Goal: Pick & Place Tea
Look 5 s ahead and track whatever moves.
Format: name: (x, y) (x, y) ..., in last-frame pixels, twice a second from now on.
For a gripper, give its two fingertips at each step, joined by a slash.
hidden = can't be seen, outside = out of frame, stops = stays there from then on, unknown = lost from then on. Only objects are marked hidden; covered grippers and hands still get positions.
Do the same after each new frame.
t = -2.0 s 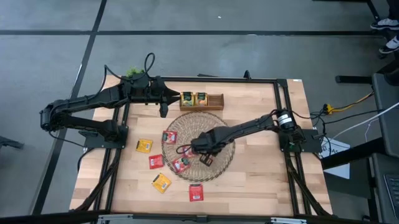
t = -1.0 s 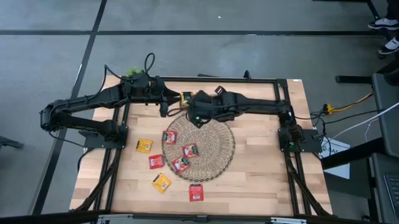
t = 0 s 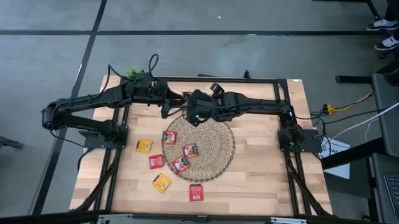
orange tea bag: (189, 105) (190, 105) (194, 105) (199, 103) (203, 98) stops
robot's left gripper: (183, 98)/(185, 103) (184, 101)/(184, 101) (184, 102)/(184, 102) (194, 102)/(194, 102) (199, 93)/(199, 93) (200, 91)/(200, 91) (198, 95)/(198, 95) (197, 95)/(197, 96) (196, 94)/(197, 98) (198, 96)/(199, 100) (185, 109)/(185, 114)
robot's right gripper: (197, 100)/(197, 100) (197, 101)/(198, 99) (200, 102)/(204, 97) (211, 94)/(216, 88) (214, 95)/(219, 90) (214, 96)/(219, 90) (214, 96)/(219, 90) (214, 96)/(219, 90) (214, 96)/(219, 90) (214, 99)/(219, 93) (207, 118)/(210, 112)

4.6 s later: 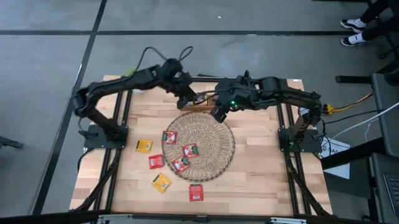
red tea bag: (190, 151) (190, 151) (190, 151) (190, 151) (190, 151) (190, 151) (190, 151) (188, 151) (189, 152) (187, 145) (186, 133)
robot's left gripper: (197, 97)/(197, 101) (182, 110)/(183, 115) (176, 116)/(177, 121) (176, 117)/(177, 121) (176, 116)/(177, 121) (166, 118)/(167, 124) (163, 115)/(165, 120) stops
robot's right gripper: (214, 100)/(219, 95) (205, 123)/(207, 117) (199, 135)/(201, 129) (194, 143)/(196, 137) (193, 149)/(194, 143) (194, 151)/(195, 145) (194, 148)/(196, 142) (195, 147)/(195, 144) (193, 145)/(193, 145) (189, 139)/(189, 139) (189, 132)/(189, 132)

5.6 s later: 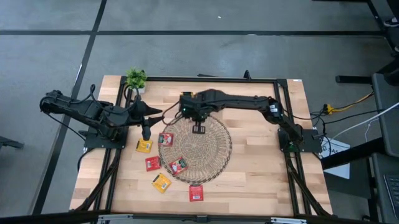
robot's left gripper: (163, 112)/(165, 117) (162, 111)/(164, 117) (158, 107)/(160, 113) stops
robot's right gripper: (196, 118)/(196, 118) (205, 106)/(205, 106) (211, 99)/(211, 99) (214, 95)/(214, 95) (216, 94)/(216, 94) (216, 95)/(216, 95) (217, 93)/(217, 93) (219, 92)/(219, 92) stops

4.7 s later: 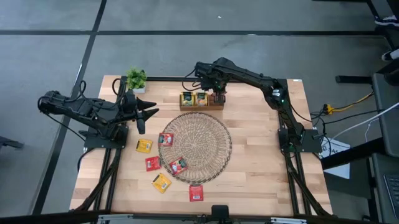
robot's left gripper: (157, 104)/(159, 109) (157, 105)/(159, 110) (157, 105)/(159, 110) (157, 105)/(159, 110) (157, 105)/(160, 110) (156, 102)/(159, 107) (155, 99)/(158, 103) stops
robot's right gripper: (220, 90)/(220, 90) (220, 90)/(220, 89) (218, 92)/(219, 88) (217, 94)/(217, 90) (214, 92)/(215, 89) (213, 92)/(214, 89) (208, 92)/(208, 90) (220, 93)/(220, 91) (220, 82)/(220, 81) (225, 89)/(226, 86) (224, 100)/(227, 91)

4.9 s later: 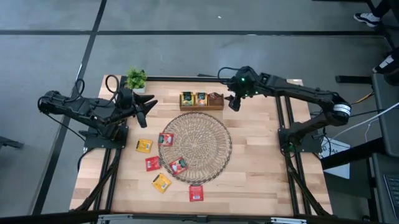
red tea bag: (215, 99) (215, 99) (216, 98) (216, 95) (217, 91) (218, 88) (218, 91) (218, 94) (217, 97) stops
robot's right gripper: (225, 98)/(228, 91) (221, 100)/(223, 92) (217, 100)/(219, 92) (217, 97)/(218, 94) (219, 92)/(219, 92) (220, 86)/(220, 86) (220, 92)/(220, 92) (218, 92)/(218, 92) (217, 95)/(217, 95) (216, 93)/(216, 93) (215, 93)/(215, 92)

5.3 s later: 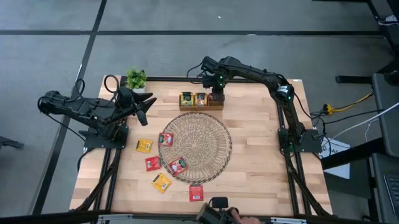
red tea bag: (166, 139) (166, 139) (166, 139) (166, 139) (166, 139) (166, 139) (166, 139) (166, 139) (166, 139) (166, 141) (175, 135)
robot's left gripper: (154, 94)/(157, 98) (155, 97)/(158, 101) (155, 104)/(159, 108) (156, 119)/(161, 124) (154, 123)/(159, 129) (155, 130)/(160, 135) (156, 132)/(161, 136) (158, 131)/(163, 134) (159, 133)/(163, 136) (161, 137)/(161, 137) (172, 131)/(172, 131)
robot's right gripper: (214, 94)/(214, 91) (214, 94)/(214, 90) (209, 105)/(208, 102) (208, 116)/(208, 112) (211, 116)/(210, 112) (218, 112)/(217, 108) (220, 109)/(219, 105) stops

